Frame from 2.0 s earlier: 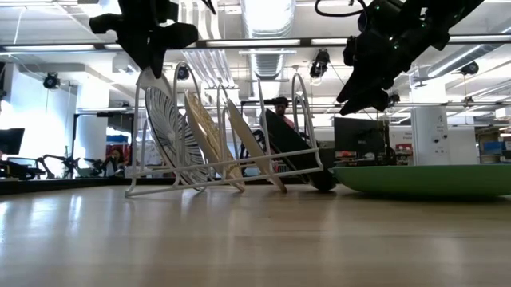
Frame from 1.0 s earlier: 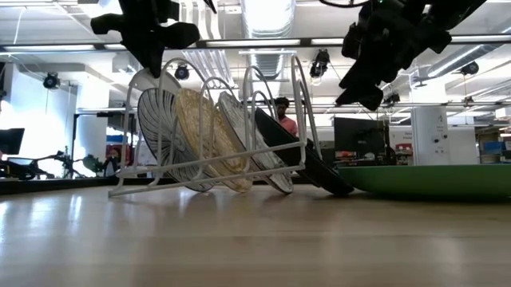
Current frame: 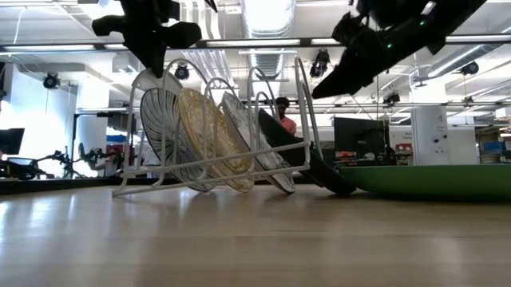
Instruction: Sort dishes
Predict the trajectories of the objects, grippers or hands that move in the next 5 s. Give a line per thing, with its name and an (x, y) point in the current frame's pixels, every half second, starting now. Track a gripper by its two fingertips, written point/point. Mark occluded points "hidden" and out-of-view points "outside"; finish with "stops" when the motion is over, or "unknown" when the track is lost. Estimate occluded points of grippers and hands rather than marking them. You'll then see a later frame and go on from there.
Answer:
white wire dish rack: (217, 132) (219, 132) (221, 128) (226, 127) stops
white patterned plate: (258, 143) (259, 144) (265, 152) (272, 155) (304, 177) (319, 187) stops
dark teal plate: (307, 152) (308, 153) (309, 154) (313, 154) (314, 168) (313, 175) stops
large green plate: (449, 181) (450, 181) (454, 181) (458, 181) (479, 177) (490, 179) stops
robot's left gripper: (159, 78)/(160, 78) (160, 78)/(161, 78) (161, 76)/(162, 76) (162, 77)/(163, 77) (163, 77)/(164, 77) (163, 77)/(165, 77) (161, 76)/(168, 77) (161, 76)/(169, 77) (157, 77)/(165, 78) (155, 76)/(163, 77) (151, 66)/(158, 67)
robot's right gripper: (314, 94)/(312, 98) (300, 108)/(301, 108) (298, 103)/(298, 103) (303, 113)/(303, 113) (306, 119)/(307, 117) (319, 117)/(319, 117) (336, 113)/(337, 114) (348, 122)/(348, 123) (358, 128)/(359, 130) (354, 126)/(355, 127) (347, 121)/(348, 123)

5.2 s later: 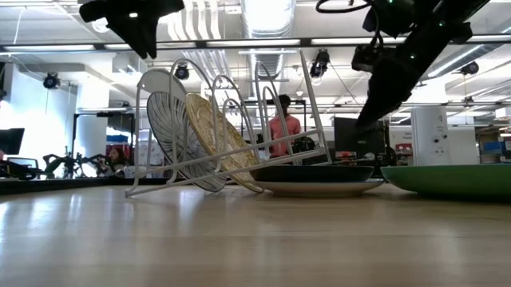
robot's left gripper: (147, 59)/(154, 59) (159, 32)/(166, 30) (160, 25)/(167, 22) (158, 31)/(165, 30) (155, 30)/(162, 29) (153, 36)/(160, 36) (146, 52)/(154, 52) (149, 53)/(157, 54) (157, 67)/(165, 67) (155, 63)/(170, 63) (156, 76)/(171, 77)
robot's right gripper: (356, 127)/(356, 129) (370, 125)/(365, 130) (370, 147)/(359, 147) (364, 154)/(355, 152) (345, 104)/(344, 102) (332, 114)/(331, 112) (316, 113)/(316, 109) (305, 117)/(306, 114) (304, 118)/(305, 117) stops

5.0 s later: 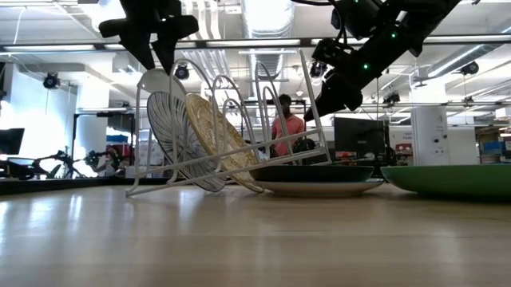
white wire dish rack: (228, 128) (227, 128) (226, 129) (220, 129) (204, 131) (194, 130) (186, 130) (185, 132) stops
black and white striped plate: (187, 142) (186, 141) (185, 141) (180, 140) (165, 140) (157, 140) (152, 140) stops
yellow patterned plate: (225, 143) (224, 142) (223, 142) (217, 142) (201, 141) (191, 140) (184, 140) stops
robot's left gripper: (156, 75)/(171, 76) (163, 84)/(169, 85) (166, 84)/(167, 84) (163, 83)/(164, 83) (152, 80)/(153, 80) (143, 78)/(144, 78) (142, 78)/(143, 78) (141, 81)/(143, 81) (140, 83)/(141, 83) stops
robot's right gripper: (305, 119)/(305, 118) (302, 116)/(303, 115) (299, 115)/(299, 115) (292, 114)/(292, 114) (275, 117)/(275, 117) (260, 119)/(260, 119) (258, 120)/(258, 120) (256, 125)/(256, 125) (259, 129)/(259, 129) (261, 132)/(261, 132) (261, 134)/(261, 134)

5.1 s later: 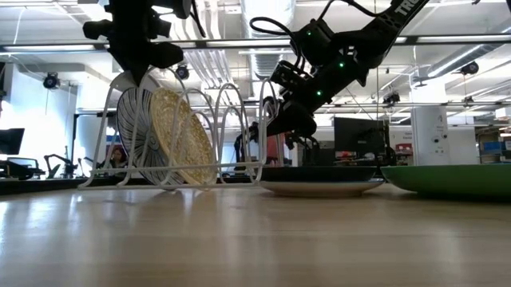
robot's left gripper: (138, 84)/(141, 85) (138, 85)/(141, 86) (138, 85)/(141, 87) (133, 84)/(142, 88) (136, 81)/(146, 84) (137, 79)/(146, 82) (161, 41)/(169, 41) outside (189, 5)/(198, 4) (194, 11)/(203, 11) (195, 13)/(203, 13)
robot's right gripper: (261, 134)/(261, 134) (260, 134)/(260, 133) (261, 136)/(261, 133) (273, 138)/(273, 134) (285, 128)/(285, 126) (295, 124)/(295, 123) (323, 119)/(321, 119) (339, 139)/(341, 139) (336, 156)/(342, 159) (339, 174)/(345, 175) (341, 173)/(341, 173)

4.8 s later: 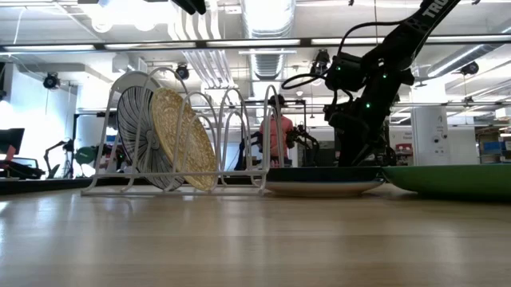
dark teal plate: (323, 175) (323, 168) (328, 126) (320, 73) (292, 30) (267, 30) (256, 58) (253, 90) (253, 108) (251, 116) (259, 132)
large green plate: (492, 181) (492, 180) (506, 181) stops
robot's left gripper: (195, 14)/(204, 14) (194, 13)/(203, 12) (195, 12)/(204, 11) outside outside outside outside stops
robot's right gripper: (339, 173)/(343, 174) (342, 162)/(342, 163) (343, 119)/(343, 119) (339, 64)/(339, 64) (313, 8)/(313, 8) (281, 9)/(281, 9) (266, 43)/(266, 43) (258, 67)/(258, 67) (254, 82)/(254, 82) (254, 89)/(254, 89) (255, 94)/(255, 91)

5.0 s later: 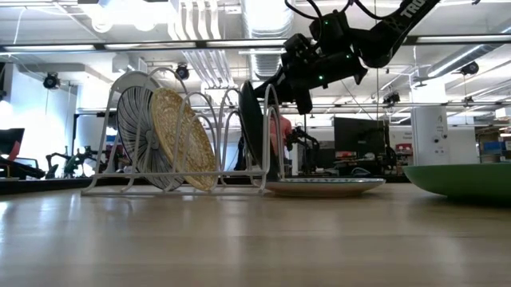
robot's right gripper: (255, 94)/(255, 91) (256, 92)/(255, 87) (265, 89)/(265, 84) (303, 82)/(304, 83) (330, 132)/(334, 137) (334, 157)/(338, 162) (337, 167)/(342, 173) (344, 181)/(349, 186) (340, 185)/(342, 186) (341, 184)/(341, 184) (354, 183)/(354, 183)

